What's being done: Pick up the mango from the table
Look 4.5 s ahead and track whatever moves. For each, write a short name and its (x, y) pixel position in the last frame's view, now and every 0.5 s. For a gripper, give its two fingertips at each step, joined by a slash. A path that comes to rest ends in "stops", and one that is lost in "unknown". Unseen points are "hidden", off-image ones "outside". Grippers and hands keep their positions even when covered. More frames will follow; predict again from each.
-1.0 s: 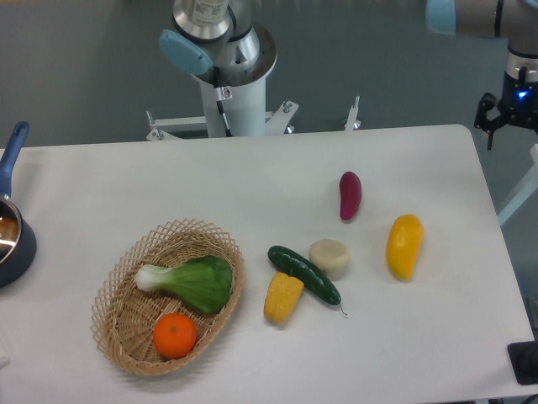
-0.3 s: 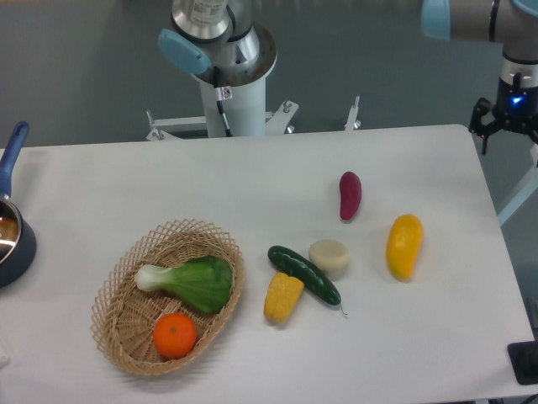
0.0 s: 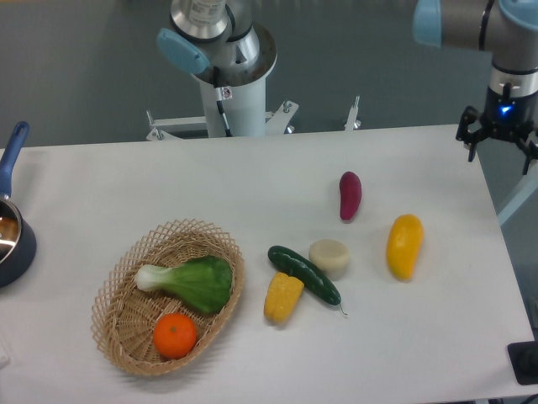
yellow mango: (404, 246) (404, 246) (404, 246) (404, 246) (404, 246) (404, 246) (404, 246) (403, 247) (409, 242) (414, 238)
gripper: (523, 170)/(473, 159) (496, 185)/(445, 181) (466, 204)/(418, 199) (446, 221)/(401, 214) (433, 230)/(389, 222) (428, 234)/(385, 225) (425, 238)/(383, 228) (419, 239)/(389, 233) (415, 238)/(398, 234) (430, 228)/(407, 225)

